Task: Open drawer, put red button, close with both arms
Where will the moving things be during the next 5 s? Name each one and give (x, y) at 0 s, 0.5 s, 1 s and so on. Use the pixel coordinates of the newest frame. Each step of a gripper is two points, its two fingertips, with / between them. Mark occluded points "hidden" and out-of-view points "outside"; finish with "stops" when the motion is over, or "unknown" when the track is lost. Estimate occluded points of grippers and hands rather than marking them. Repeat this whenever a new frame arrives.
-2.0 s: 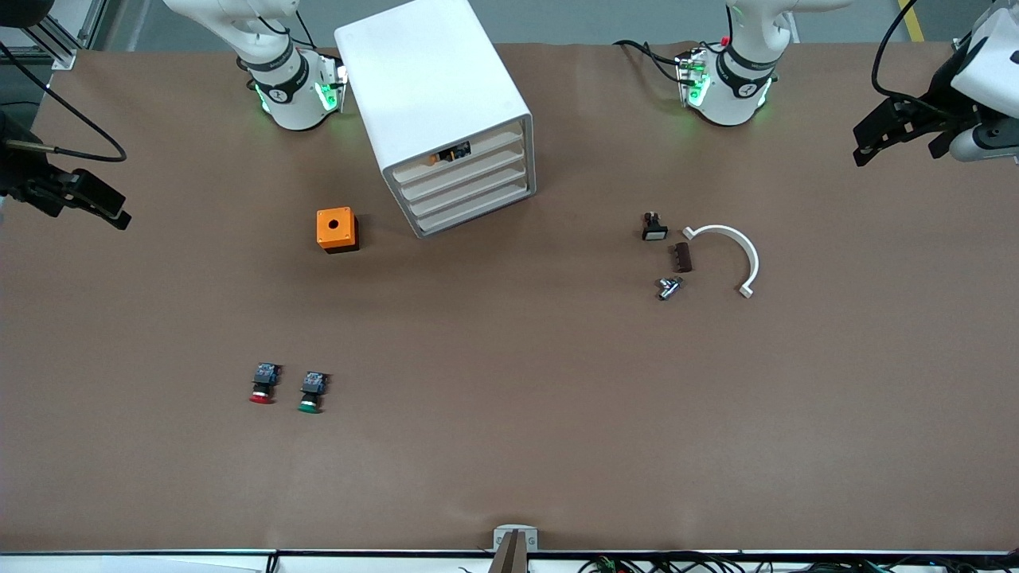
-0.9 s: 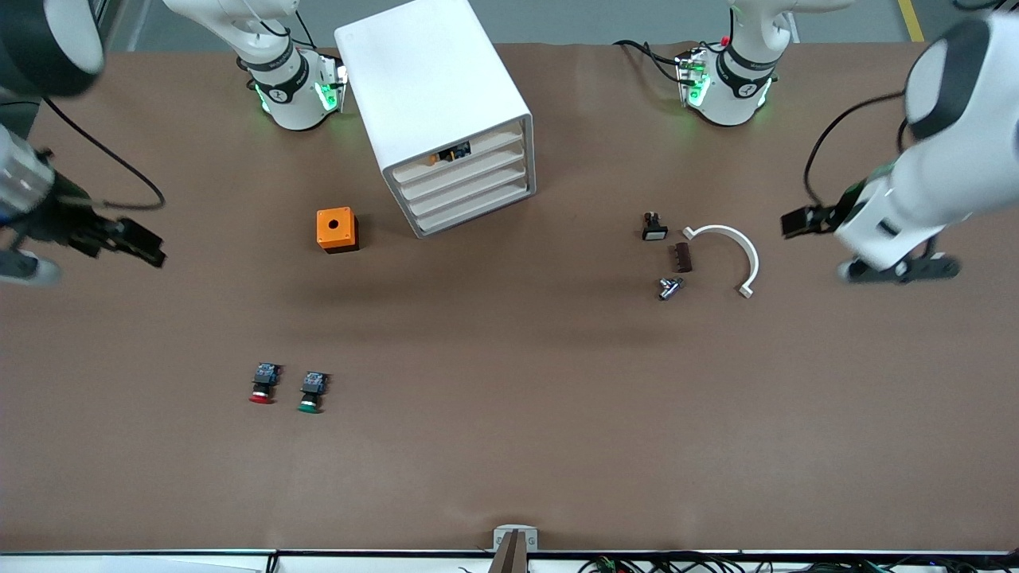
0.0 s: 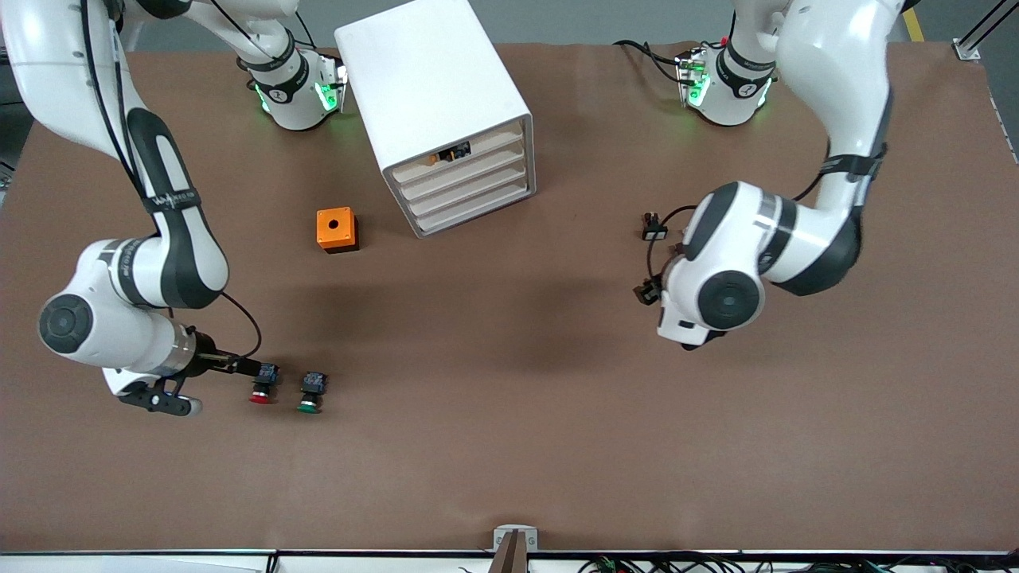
red push button: (264, 384) (264, 384) (263, 384) (259, 382) (267, 363) (299, 330) (349, 294) (404, 268) (458, 243) (478, 240) (482, 243)
white cabinet drawer: (438, 131) (438, 131) (438, 131) (438, 131) (438, 131) (438, 132) (443, 143) (458, 170) (472, 198) stops
robot's left gripper: (648, 282)/(690, 257) (580, 260)/(599, 221) (538, 237)/(540, 199) (503, 209)/(498, 177) (486, 185)/(482, 161) (481, 173)/(480, 168) (489, 190)/(488, 186) (516, 240)/(515, 235) (522, 255)/(518, 242) (544, 285)/(534, 251) (583, 316)/(578, 280)
robot's right gripper: (213, 360)/(255, 370) (239, 371)/(276, 380) (256, 374)/(274, 378) (252, 377)/(268, 381) (263, 350)/(280, 357) (299, 313)/(314, 325) (355, 274)/(368, 289) (413, 237)/(424, 255) (467, 230)/(474, 247) (484, 227)/(490, 245) (451, 240)/(462, 282)

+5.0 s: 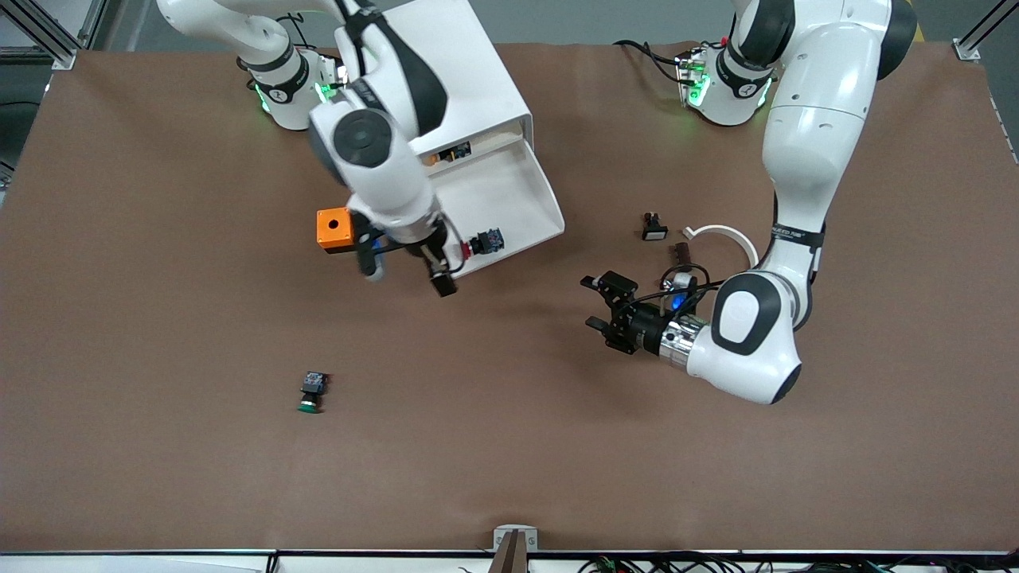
red push button: (482, 244) (482, 244) (482, 244) (482, 244) (474, 236) hidden hidden hidden (449, 175) stops
white cabinet drawer: (473, 199) (473, 199) (473, 199) (473, 199) (467, 190) (452, 161) (440, 136) stops
robot's left gripper: (586, 317)/(581, 281) (605, 322)/(609, 278) (591, 315)/(611, 274) (537, 295)/(571, 266) (490, 274)/(528, 252) (461, 240)/(500, 224) (439, 206)/(478, 191) (454, 228)/(494, 213) (513, 291)/(558, 271) (634, 320)/(685, 295) (766, 287)/(827, 269)
robot's right gripper: (440, 244)/(452, 286) (303, 268)/(330, 309) (153, 260)/(196, 289) (95, 237)/(145, 256) (54, 236)/(109, 248) (21, 222)/(79, 235) (24, 227)/(87, 236) (24, 221)/(87, 231) stops

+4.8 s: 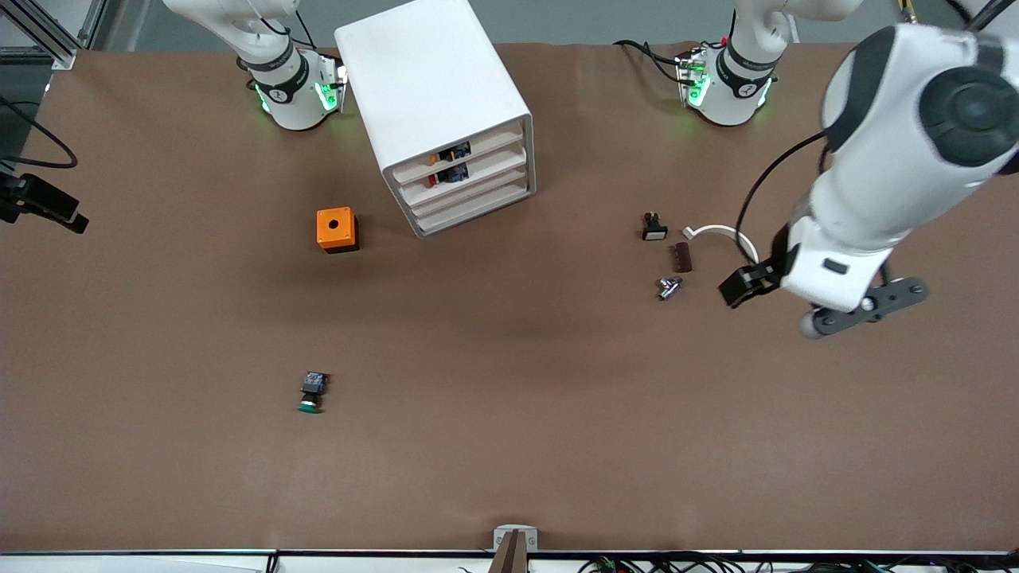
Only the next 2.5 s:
robot's left gripper: (726, 304)/(783, 283) (814, 258)/(879, 245) (854, 200)/(920, 189) (833, 162)/(899, 153) stops

